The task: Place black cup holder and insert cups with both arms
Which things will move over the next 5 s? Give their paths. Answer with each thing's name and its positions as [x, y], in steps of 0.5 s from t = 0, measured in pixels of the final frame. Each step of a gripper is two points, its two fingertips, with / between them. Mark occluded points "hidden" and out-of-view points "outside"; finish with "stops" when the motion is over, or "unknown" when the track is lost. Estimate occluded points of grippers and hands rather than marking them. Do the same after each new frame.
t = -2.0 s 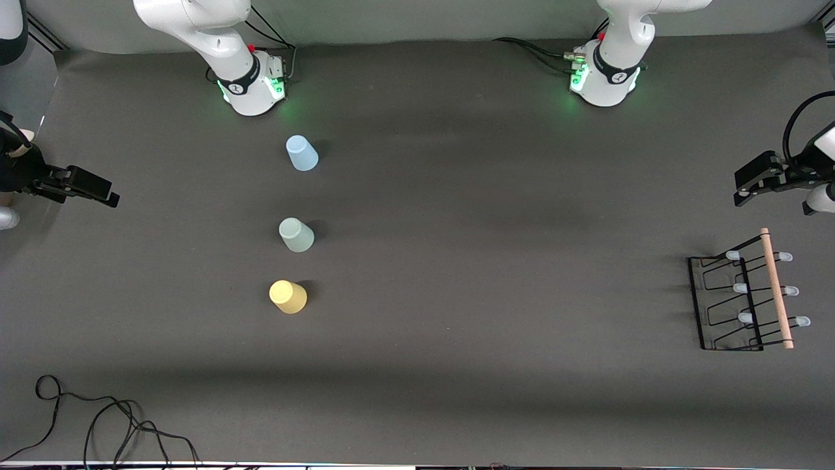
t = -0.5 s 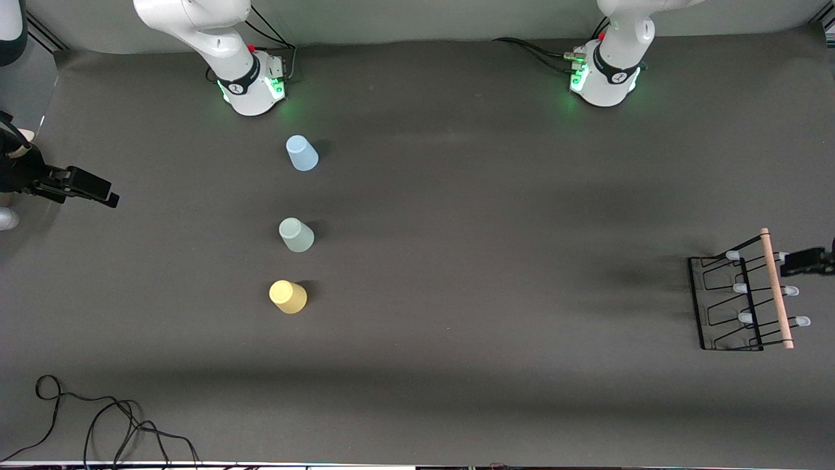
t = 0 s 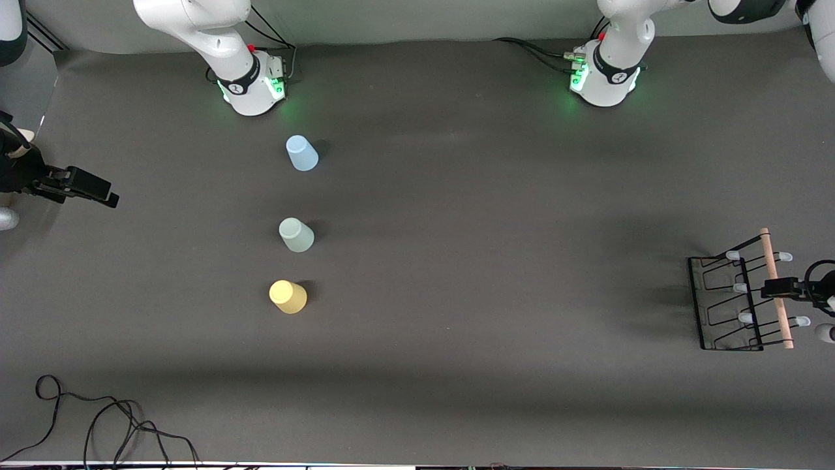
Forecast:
black wire cup holder with wooden handle: [745, 294] [745, 294] [742, 301] [733, 306] [663, 296] [593, 284] [518, 266] [470, 249] [467, 247] [464, 244] [456, 241]
robot's left gripper: [765, 292]/[813, 301] [759, 285]/[787, 290] [769, 284]/[778, 286] [760, 296]/[768, 297] [717, 289]/[725, 289] [600, 270]/[608, 269] [507, 247]/[515, 247] [466, 230]/[473, 230] [463, 231]/[470, 231] [459, 229]/[466, 228] [444, 219]/[451, 219]
robot's right gripper: [67, 199]/[115, 203] [67, 199]/[115, 203] [65, 198]/[113, 203] [62, 198]/[109, 203] [65, 200]/[112, 205] [65, 200]/[112, 205] [65, 200]/[112, 205] [65, 200]/[112, 205] [65, 200]/[112, 205] [70, 194]/[117, 199] [94, 203]/[137, 206]

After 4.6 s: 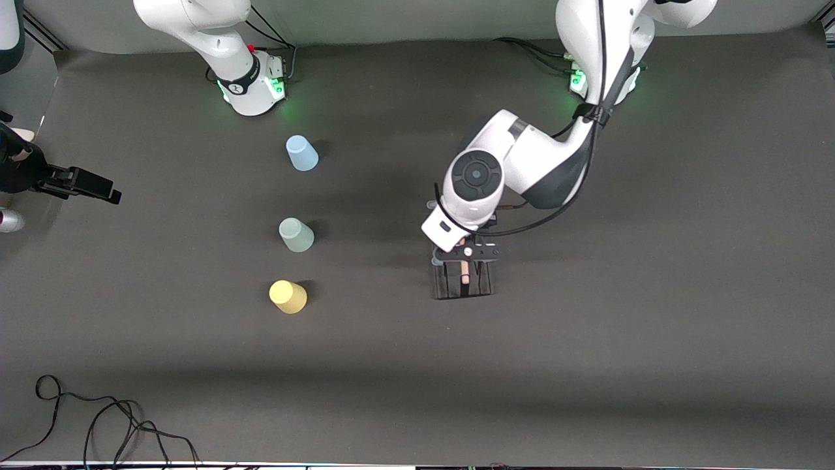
black wire cup holder with wooden handle: [463, 244] [455, 241] [447, 238] stops
pale green cup: [296, 235] [296, 235] [296, 235] [296, 235] [296, 235] [296, 235] [296, 235] [297, 236] [297, 237] [297, 237] [320, 227]
robot's left gripper: [457, 227]/[464, 227] [443, 218]/[450, 218] [443, 218]/[449, 218] [430, 222]/[460, 220] [469, 245]/[512, 242] [590, 258]/[639, 259] [691, 249]/[744, 253] [705, 230]/[760, 233] [727, 219]/[784, 224] stops
robot's right gripper: [72, 194]/[118, 199] [99, 205]/[141, 208] [147, 199]/[187, 206] [195, 201]/[235, 211] [230, 215]/[266, 226] [252, 214]/[286, 223] [262, 223]/[294, 232] [276, 232]/[307, 239] [283, 234]/[305, 239] [283, 235]/[304, 241] [307, 222]/[329, 232]

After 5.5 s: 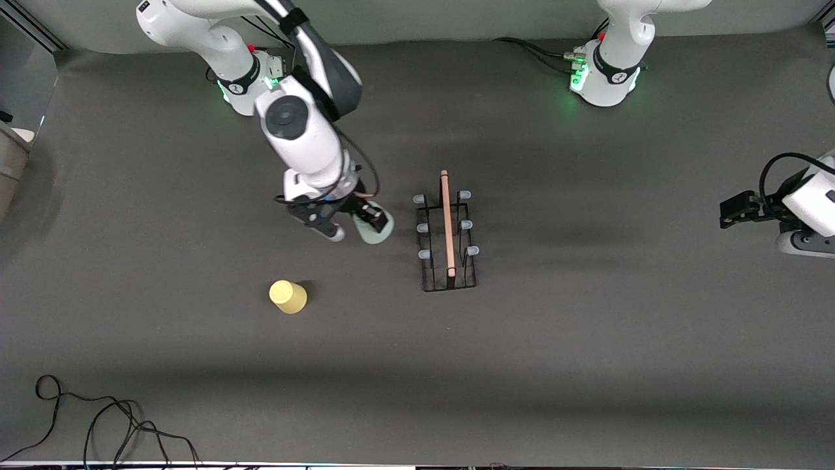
pale green cup: [372, 222] [393, 214] [414, 207] [415, 200] [413, 196] [413, 194] [417, 194] stops
robot's left gripper: [724, 223]/[779, 228] [746, 222]/[803, 227] [747, 221]/[804, 227] [748, 221]/[805, 227] [748, 221]/[806, 227] [753, 218]/[811, 224] [757, 216]/[817, 222] [753, 218]/[813, 222] [753, 220]/[813, 222] [752, 220]/[812, 223] [729, 220]/[785, 226]
robot's right gripper: [357, 217]/[378, 229] [398, 212]/[419, 225] [407, 201]/[429, 213] [400, 194]/[422, 207] [396, 185]/[418, 199] [399, 183]/[421, 196] [404, 186]/[426, 198] [398, 183]/[429, 200] [365, 199]/[398, 216] [300, 232]/[336, 245] [258, 261]/[293, 271]

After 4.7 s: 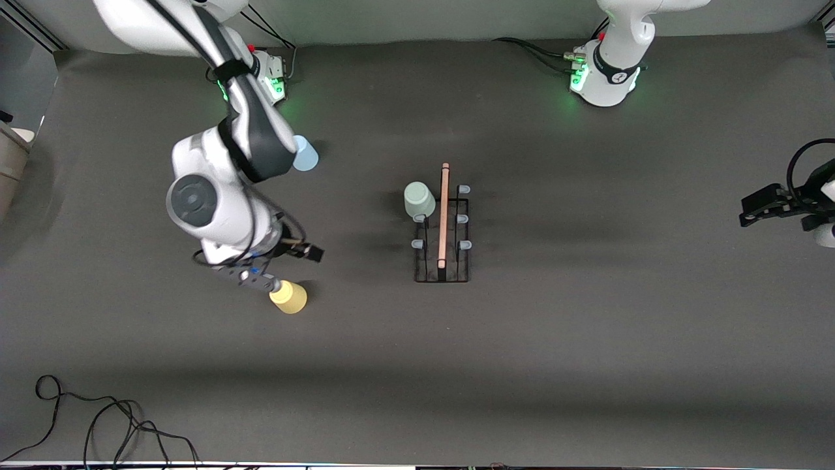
yellow cup: [288, 296] [288, 296] [288, 296] [288, 296] [289, 292] [318, 271] [380, 237] [401, 234] [407, 247] [415, 252] [420, 252]
robot's left gripper: [744, 221]/[801, 225] [727, 218]/[784, 225] [726, 218]/[783, 225] [729, 218]/[787, 225] [716, 213]/[774, 221] [715, 214]/[772, 221] stops
robot's right gripper: [278, 245]/[314, 257] [254, 272]/[288, 281] [258, 289]/[291, 298] [264, 294]/[295, 303] [273, 296]/[296, 303] [286, 274]/[309, 282] [366, 232]/[389, 243] [381, 228]/[403, 242] [391, 244]/[413, 260] [403, 246]/[425, 260] [405, 246]/[426, 260]

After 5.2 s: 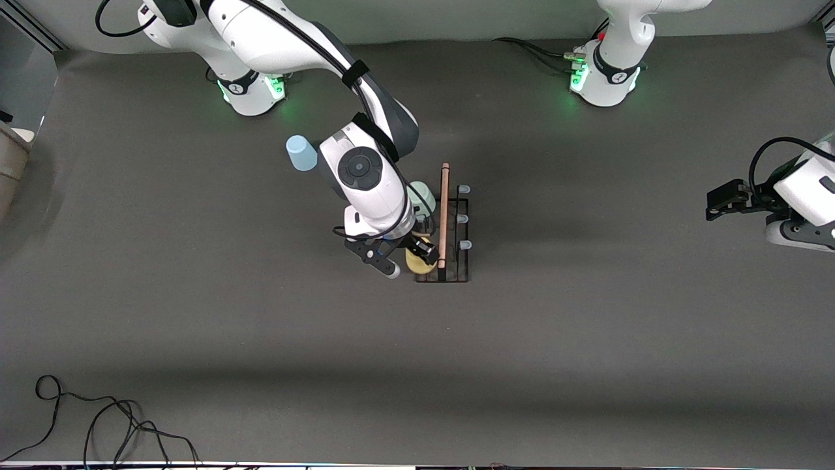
robot's right gripper: [403, 245]/[428, 261] [397, 245]/[424, 263] [305, 213]/[341, 227] [172, 191]/[214, 199] [120, 193]/[164, 200] [120, 195]/[165, 202] [115, 196]/[159, 204] [107, 197]/[151, 203] [98, 194]/[142, 200] [91, 204]/[137, 211] [93, 198]/[139, 201]

